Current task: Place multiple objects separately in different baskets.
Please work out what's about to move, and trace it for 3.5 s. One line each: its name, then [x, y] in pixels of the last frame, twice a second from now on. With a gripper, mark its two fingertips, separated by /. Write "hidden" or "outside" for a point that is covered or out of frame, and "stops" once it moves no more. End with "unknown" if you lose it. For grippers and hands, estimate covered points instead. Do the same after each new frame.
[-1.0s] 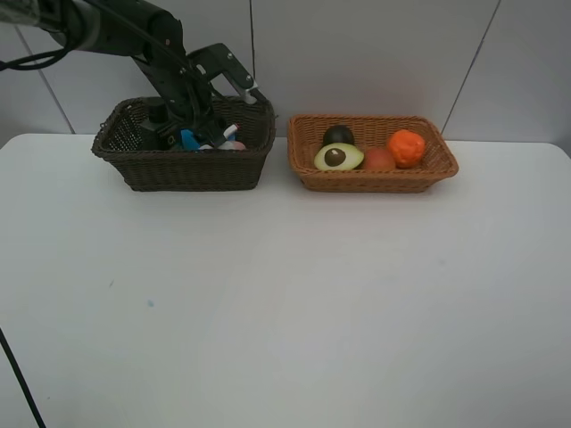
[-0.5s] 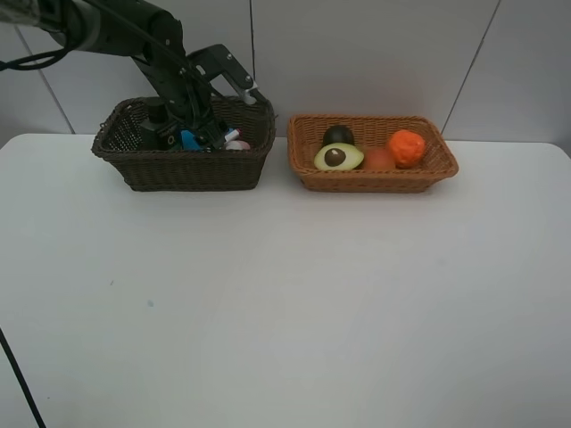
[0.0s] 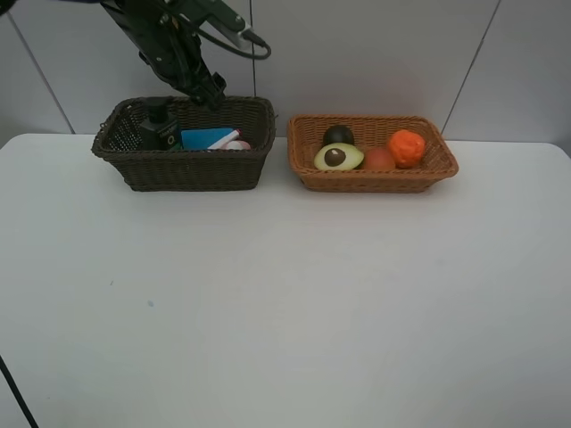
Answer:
black robot gripper: [214, 109]/[223, 89] [144, 28]/[153, 15] outside outside outside outside outside outside

